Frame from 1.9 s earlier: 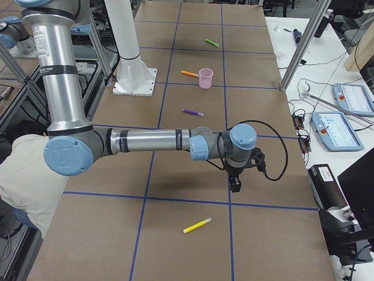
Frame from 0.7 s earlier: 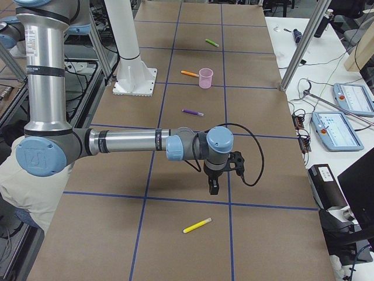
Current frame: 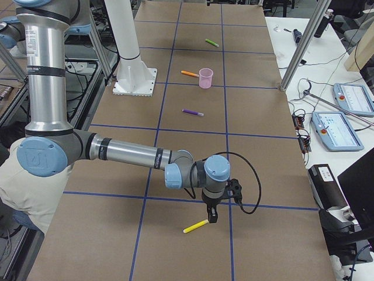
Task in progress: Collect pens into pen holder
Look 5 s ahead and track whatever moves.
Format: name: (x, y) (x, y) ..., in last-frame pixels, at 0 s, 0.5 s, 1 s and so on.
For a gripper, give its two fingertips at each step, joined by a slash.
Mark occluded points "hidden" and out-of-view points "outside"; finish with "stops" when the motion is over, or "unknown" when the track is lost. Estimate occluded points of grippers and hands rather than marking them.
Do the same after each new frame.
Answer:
yellow pen: (198, 225) (198, 225) (198, 225) (198, 225) (198, 224) (199, 221) (200, 219) (209, 182) (223, 128) (227, 92) (219, 76)
robot's right gripper: (208, 200)/(210, 219) (203, 213)/(207, 230) (199, 213)/(204, 228) (196, 216)/(201, 229) (199, 216)/(204, 228) (199, 218)/(203, 226) (201, 219)/(202, 223) (220, 187)/(221, 190) (234, 128)/(234, 131) (228, 83)/(228, 85) (221, 69)/(221, 72)

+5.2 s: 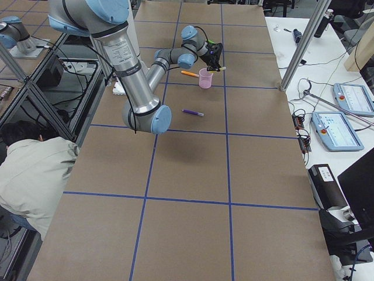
yellow pen: (216, 69) (212, 72) (208, 75) hidden hidden hidden hidden hidden hidden hidden hidden
robot's left gripper: (210, 1)/(208, 5) (210, 1)/(208, 4) (212, 5)/(209, 8) (212, 15)/(209, 20) (211, 28)/(205, 33) (217, 35)/(211, 39) (217, 38)/(212, 42) (217, 39)/(212, 43) stops
robot's right gripper: (220, 69)/(219, 71) (215, 68)/(214, 71) (213, 67)/(212, 72) (217, 63)/(214, 73) (222, 82)/(220, 94) (220, 107)/(220, 119) (220, 116)/(221, 128) stops

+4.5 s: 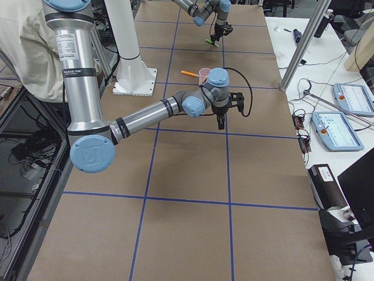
green pen: (212, 43) (212, 43) (212, 43) (213, 45) (213, 49) (214, 53) (216, 60) (216, 66) (213, 68) (210, 69) (207, 71)
robot's left gripper: (217, 41)/(212, 45) (216, 42)/(212, 45) (215, 43)/(211, 45) (212, 44)/(210, 46) (214, 45)/(213, 46) (218, 48)/(217, 49) (219, 60)/(217, 62) (220, 66)/(219, 68) (218, 68)/(216, 69) (213, 68)/(211, 69) (209, 68)/(207, 70)

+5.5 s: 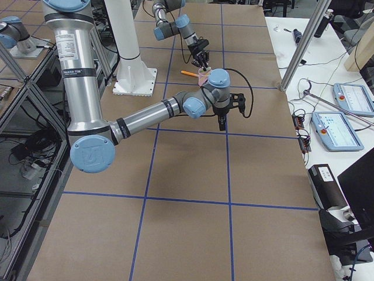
purple pen: hidden hidden (193, 112) (193, 112) (193, 112) (193, 112) (193, 112) (193, 112) (193, 112) (199, 104) (206, 96)
robot's left gripper: (208, 70)/(206, 71) (213, 61)/(204, 68) (214, 46)/(207, 54) (211, 36)/(207, 41) (209, 33)/(206, 37) (209, 32)/(206, 36) (209, 32)/(206, 36) stops
robot's right gripper: (222, 117)/(223, 130) (221, 115)/(222, 128) (216, 104)/(213, 117) (207, 97)/(203, 108) (203, 103)/(199, 112) (201, 108)/(197, 115) (198, 109)/(195, 115) (197, 110)/(194, 115) (197, 112)/(194, 116) (196, 113)/(195, 115) (207, 98)/(206, 100)

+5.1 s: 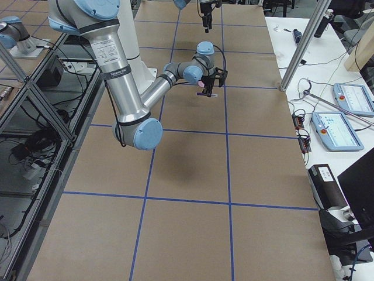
purple pen: (207, 94) (209, 81) (212, 68) (210, 65) (208, 67) (206, 72) (205, 76) hidden hidden hidden hidden
robot's left gripper: (210, 30)/(207, 33) (211, 30)/(207, 34) (211, 32)/(208, 36) (211, 32)/(209, 36) (211, 32)/(209, 36) (213, 35)/(211, 39) (208, 46)/(203, 50) (200, 58)/(193, 64) (199, 66)/(193, 71) (196, 69)/(190, 74) (195, 70)/(190, 74)
robot's right gripper: (210, 95)/(209, 97) (216, 76)/(216, 78) (215, 65)/(214, 67) (214, 63)/(213, 65) (210, 63)/(209, 68) (210, 57)/(208, 68) (218, 70)/(217, 82) (224, 87)/(223, 99) (225, 93)/(225, 106) stops

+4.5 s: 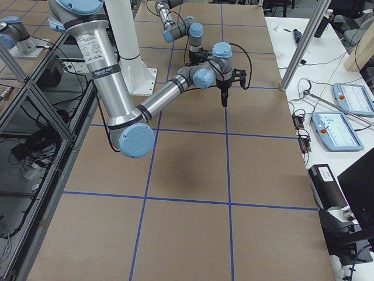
orange pen: hidden hidden hidden hidden hidden (193, 68) (201, 59) hidden hidden hidden hidden
robot's left gripper: (196, 69)/(190, 74) (195, 70)/(190, 74) (195, 71)/(191, 75) (195, 72)/(191, 75) (194, 72)/(191, 75) (194, 72)/(192, 73) (204, 60)/(203, 61) (214, 55)/(213, 56) (217, 59)/(217, 60) (215, 61)/(214, 62) (214, 61)/(212, 64)

